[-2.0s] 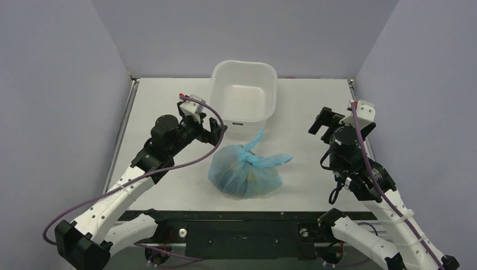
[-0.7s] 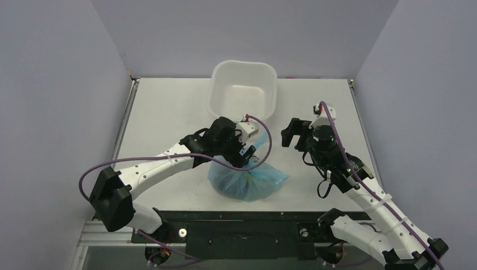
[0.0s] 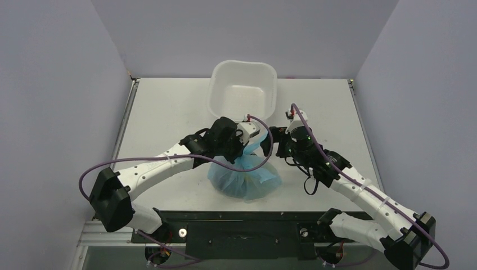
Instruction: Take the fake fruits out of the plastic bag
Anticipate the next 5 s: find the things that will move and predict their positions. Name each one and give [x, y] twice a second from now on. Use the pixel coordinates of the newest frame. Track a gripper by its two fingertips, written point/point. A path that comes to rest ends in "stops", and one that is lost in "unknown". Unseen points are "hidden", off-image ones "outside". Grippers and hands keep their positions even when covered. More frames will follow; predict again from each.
light blue plastic bag: [244, 172] [244, 172] [245, 171] [248, 167] [253, 166] [255, 166] [256, 166] [257, 171] [258, 170] [250, 171] [245, 171]
robot's left gripper: [242, 153]/[243, 154] [243, 151]/[243, 152] [243, 151]/[244, 152] [240, 148]/[245, 154] [242, 151]/[248, 159] [246, 152]/[247, 153] [248, 149]/[249, 150] [251, 159]/[252, 160] [252, 155]/[253, 156] [229, 157]/[230, 157] [205, 161]/[206, 160]
robot's right gripper: [261, 144]/[281, 142] [251, 155]/[266, 154] [242, 166]/[255, 161] [259, 154]/[261, 153] [258, 157]/[260, 156] [256, 155]/[265, 153] [255, 151]/[265, 152] [254, 143]/[266, 144] [268, 159]/[272, 160] [266, 155]/[267, 156] [275, 151]/[277, 151]

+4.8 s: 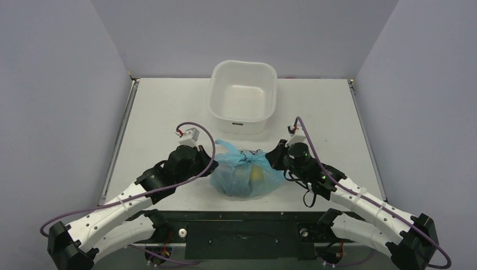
robot's left gripper: [216, 163]/[217, 163] [199, 161]/[200, 161] [202, 155]/[211, 155] [222, 148]/[235, 154] [231, 143]/[240, 150] [234, 151]/[235, 151] [232, 155]/[234, 155] [234, 158]/[235, 158] [218, 152]/[219, 152] [202, 155]/[203, 155] [203, 160]/[208, 158]
robot's right gripper: [267, 155]/[268, 155] [282, 149]/[283, 150] [276, 152]/[286, 152] [272, 154]/[283, 154] [269, 159]/[279, 159] [258, 153]/[267, 155] [248, 153]/[258, 157] [246, 153]/[254, 157] [257, 149]/[257, 150] [270, 144]/[270, 145] [270, 143]/[270, 144]

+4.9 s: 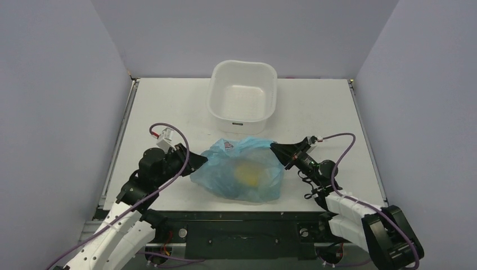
light blue plastic bag: [240, 169] [244, 167] [246, 164] [245, 164] [245, 164] [243, 164] [243, 164] [238, 153] [230, 131] [229, 145] [232, 151]
yellow fake mango: [248, 175] [253, 175] [253, 175] [252, 175] [251, 175] [252, 175] [252, 175] [248, 167] [243, 150] [245, 155] [244, 156]
robot's left gripper: [203, 159]/[206, 158] [193, 142]/[202, 145] [202, 149]/[212, 159] [229, 142]/[237, 155] [230, 134]/[240, 145] [216, 133]/[228, 143] [220, 129]/[233, 140] [214, 114]/[216, 115] [167, 99]/[168, 98] [188, 144]/[189, 143] [191, 147]/[192, 146]
robot's right gripper: [271, 144]/[270, 145] [266, 146]/[274, 148] [278, 154]/[296, 148] [269, 140]/[285, 130] [254, 132]/[268, 120] [252, 126]/[253, 124] [248, 126]/[249, 125] [252, 119]/[253, 118] [270, 89]/[272, 89] [271, 145]/[279, 145] [277, 158]/[296, 162]

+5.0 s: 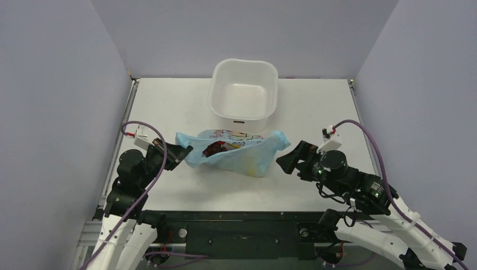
light blue plastic bag: [233, 151] [233, 150] [233, 150] [231, 154] [230, 159] [230, 160] [230, 159] [230, 158] [230, 157] [227, 163] [226, 166]
yellow fake mango: [244, 156] [241, 154] hidden hidden [243, 161] [244, 161] hidden hidden [243, 158] [239, 169] hidden
dark red fake grapes: [218, 151] [219, 151] [219, 151] [222, 155] [225, 158] [227, 159] [226, 158] [224, 158] [223, 157] hidden hidden
robot's left gripper: [191, 147]/[192, 146] [193, 148]/[194, 148] [195, 149]/[196, 149] [191, 149]/[192, 148] [191, 166]/[192, 165] [189, 164]/[190, 164] [187, 163]/[188, 162] [187, 163]/[188, 162] [186, 160]/[187, 160] [180, 166]/[181, 166] [182, 168]/[183, 168]
robot's right gripper: [277, 160]/[295, 165] [232, 170]/[251, 177] [228, 145]/[243, 156] [248, 160]/[249, 161] [251, 182]/[252, 182] [248, 194]/[258, 193] [249, 176]/[264, 169] [220, 159]/[227, 155] [226, 166]/[230, 163] [215, 193]/[219, 191] [218, 182]/[225, 178]

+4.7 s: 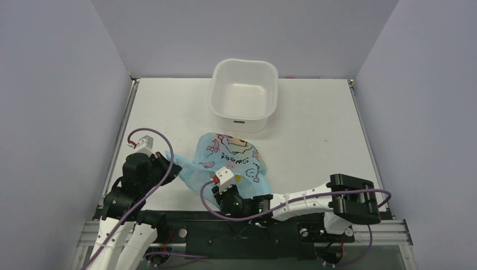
light blue plastic bag: [226, 166] [227, 166] [227, 166] [227, 168] [230, 169] [232, 166] [234, 159] stops
yellow fake mango: [238, 175] hidden hidden hidden [241, 176] hidden hidden [250, 158] hidden hidden hidden
robot's left gripper: [179, 167]/[181, 167] [184, 168]/[185, 168] [182, 169]/[184, 168] [180, 180]/[187, 175] [188, 179]/[190, 178] [191, 171]/[192, 170] [200, 171]/[201, 171] [202, 169]/[203, 168] [202, 165]/[203, 164] [201, 167]/[202, 166] [199, 174]/[200, 174]
robot's right gripper: [215, 192]/[219, 189] [224, 174]/[233, 171] [244, 185]/[251, 182] [229, 185]/[244, 179] [243, 193]/[255, 188] [257, 182]/[264, 180] [251, 172]/[266, 169] [243, 169]/[250, 167] [236, 153]/[245, 150] [236, 157]/[250, 151] [227, 157]/[238, 151]

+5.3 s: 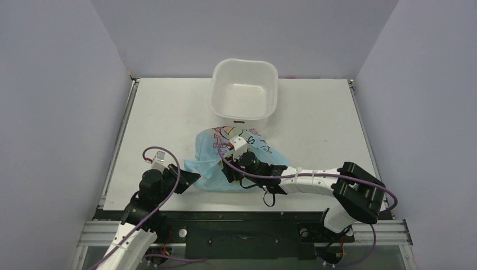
yellow fake mango: [232, 164] [228, 164] [247, 120] [252, 94] [246, 99] [247, 108] stops
robot's left gripper: [199, 175]/[199, 174] [194, 177]/[195, 176] [194, 180]/[195, 179] [195, 180]/[196, 179] [196, 180]/[197, 179] [196, 179]/[197, 178] [197, 179]/[197, 179] [197, 178]/[197, 177] [192, 175]/[198, 172] [180, 152]/[189, 150] [217, 151]/[228, 157]
robot's right gripper: [223, 170]/[234, 163] [219, 171]/[229, 162] [244, 117]/[256, 116] [247, 87]/[259, 88] [238, 95]/[250, 94] [236, 104]/[251, 103] [238, 96]/[255, 94] [239, 134]/[255, 129] [227, 176]/[238, 169] [214, 176]/[224, 172] [223, 173]/[232, 171]

